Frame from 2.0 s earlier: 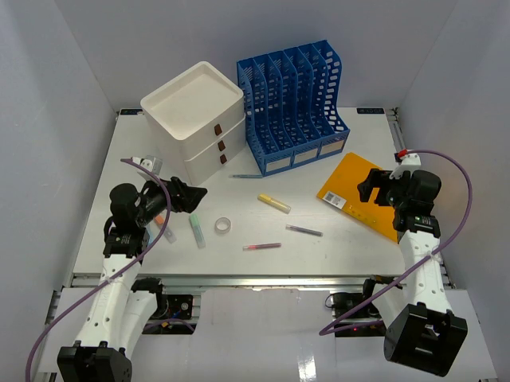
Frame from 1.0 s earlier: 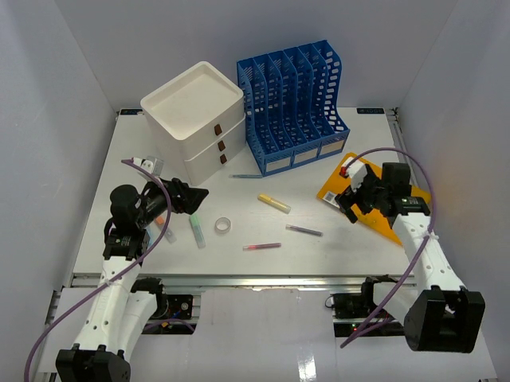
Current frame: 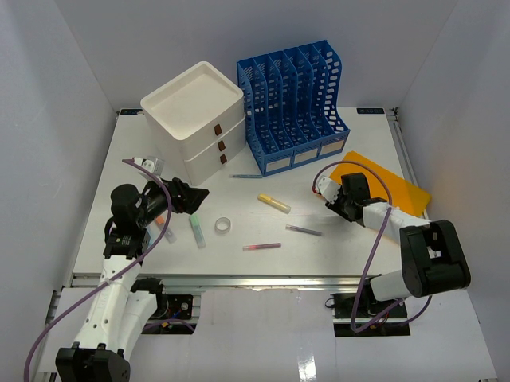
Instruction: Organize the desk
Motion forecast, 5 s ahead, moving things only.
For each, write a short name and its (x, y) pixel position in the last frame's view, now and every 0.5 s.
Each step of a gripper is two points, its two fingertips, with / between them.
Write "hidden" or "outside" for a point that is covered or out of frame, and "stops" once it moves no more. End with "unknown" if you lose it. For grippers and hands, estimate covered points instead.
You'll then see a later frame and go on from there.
orange folder: (373, 194) (372, 196) (367, 205) (361, 205) (356, 206) (353, 208) (356, 209) (359, 206) (375, 191) (379, 189) hidden
robot's left gripper: (189, 185)/(208, 190) (196, 185)/(212, 192) (249, 205)/(261, 203) (291, 200)/(306, 190) (310, 202)/(326, 191) (321, 204)/(326, 199) (327, 196)/(327, 196) (331, 194)/(331, 194) (346, 180)/(346, 180) (345, 176)/(345, 176) (341, 174)/(359, 160)
robot's right gripper: (347, 212)/(353, 204) (346, 213)/(348, 210) (344, 218)/(346, 216) (342, 218)/(343, 216) (338, 221)/(339, 220) (338, 224)/(338, 223) (339, 224)/(339, 223) (336, 230)/(347, 206) (340, 209)/(358, 186) (359, 197)/(365, 189) (362, 193)/(365, 190)

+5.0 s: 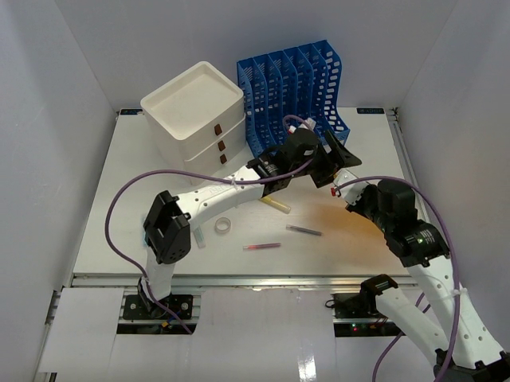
orange folder: hidden (349, 179) (337, 133) (342, 73) (340, 61) (335, 62) (323, 67) (314, 75) (314, 72) (312, 82) (305, 95)
robot's left gripper: (341, 174)/(359, 160) (303, 114)/(326, 102) (233, 153)/(255, 149) (213, 202)/(231, 201) (210, 210)/(227, 208) (210, 215)/(226, 212) (213, 220)/(230, 216) (215, 222)/(233, 218) (216, 223)/(233, 218) (217, 224)/(233, 220) (220, 225)/(237, 219)
robot's right gripper: (362, 193)/(365, 190) (353, 180)/(356, 177) (337, 130)/(339, 127) (353, 67)/(356, 66) (351, 55)/(354, 53) (343, 58)/(346, 57) (326, 70)/(328, 69) (316, 76)/(318, 75) (312, 76)/(314, 75) (311, 89)/(313, 88) (304, 112)/(323, 101)

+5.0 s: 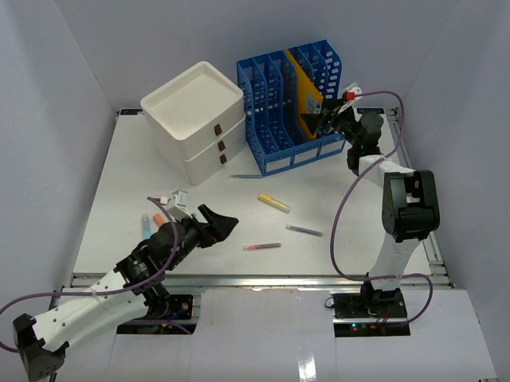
robot's left gripper: (219, 225)/(237, 219) (234, 185)/(255, 176) (226, 147)/(245, 140) (215, 139)/(231, 135) (209, 133)/(223, 130) (215, 131)/(215, 131) (217, 134)/(217, 134) (222, 137)/(222, 137) (215, 138)/(231, 133) (214, 131)/(226, 127) (216, 129)/(218, 129)
robot's right gripper: (303, 112)/(321, 101) (355, 132)/(374, 115) (331, 212)/(340, 194) (330, 217)/(339, 199) (332, 217)/(341, 199) (333, 217)/(343, 199) stops

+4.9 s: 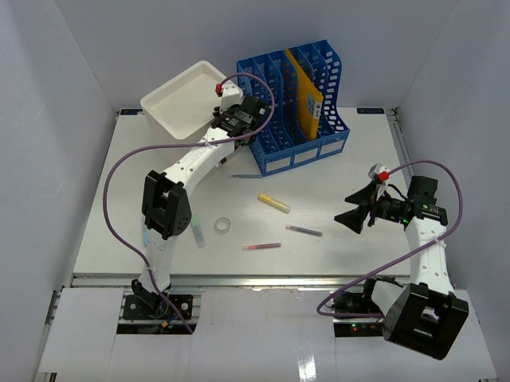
orange folder: (305, 95) (305, 95) (314, 95) (318, 94) stops
white drawer with brown handle: (200, 119) (205, 124) (212, 131) (216, 135) stops
dark purple pen: (304, 230) (304, 230) (304, 230) (304, 230) (304, 230) (304, 230) (304, 230) (304, 230) (306, 218) hidden hidden
robot's left gripper: (216, 129)/(218, 129) (220, 134)/(223, 134) (233, 153)/(235, 152) (233, 159)/(238, 157) (230, 171)/(254, 166) (212, 204)/(235, 206) (196, 233)/(215, 232) (196, 234)/(216, 232) (197, 235)/(217, 234) (204, 239)/(225, 238) (205, 238)/(225, 238)
robot's right gripper: (334, 216)/(345, 199) (335, 216)/(346, 199) (335, 216)/(346, 198) (334, 220)/(344, 201) (324, 231)/(330, 207) (302, 236)/(306, 213) (303, 241)/(305, 217) (302, 237)/(303, 222) (306, 232)/(306, 230) (267, 165)/(267, 163) (232, 138)/(231, 136)

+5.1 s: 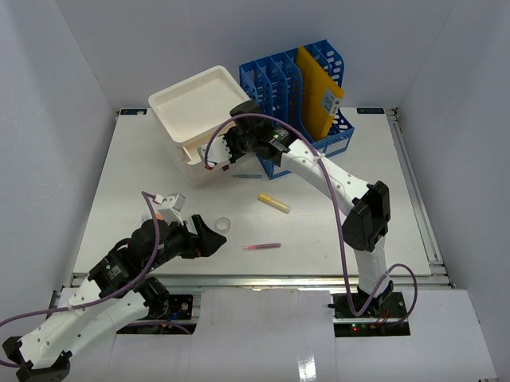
robot's left gripper: (205, 238)/(225, 238) (210, 241)/(231, 242) (232, 244)/(254, 250) (256, 234)/(269, 252) (261, 238)/(267, 249) (266, 237)/(267, 239) (268, 210)/(269, 212) (234, 131)/(236, 133) (227, 125)/(228, 127) (221, 126)/(230, 138) (189, 149)/(215, 166)
robot's right gripper: (232, 138)/(232, 136) (230, 135)/(225, 119) (294, 180)/(296, 148) (309, 242)/(309, 213) (310, 239)/(311, 210) (312, 238)/(313, 209) (313, 236)/(315, 208) (313, 236)/(315, 208) (313, 238)/(315, 210) (313, 243)/(314, 213) (283, 224)/(279, 202)

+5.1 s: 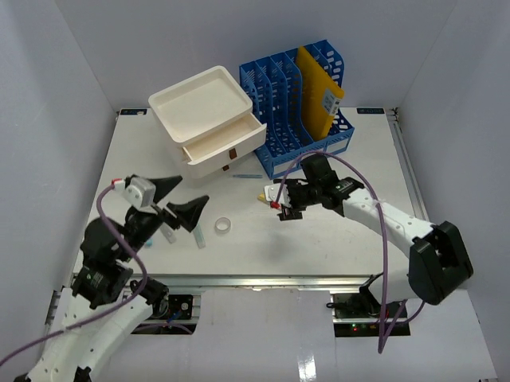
blue pen: (246, 176) (246, 176) hidden hidden (249, 177) hidden hidden hidden (250, 191) (251, 181) (245, 159)
robot's left gripper: (183, 176)/(208, 193) (176, 209)/(197, 224) stops
robot's right gripper: (277, 215)/(274, 194) (257, 187)/(256, 177) (255, 186)/(254, 174) (252, 182)/(251, 172) (255, 184)/(254, 176) (261, 190)/(260, 183) (264, 196)/(263, 188) (260, 195)/(260, 188) (260, 193)/(260, 192) (265, 183)/(265, 181) (260, 148)/(260, 147)

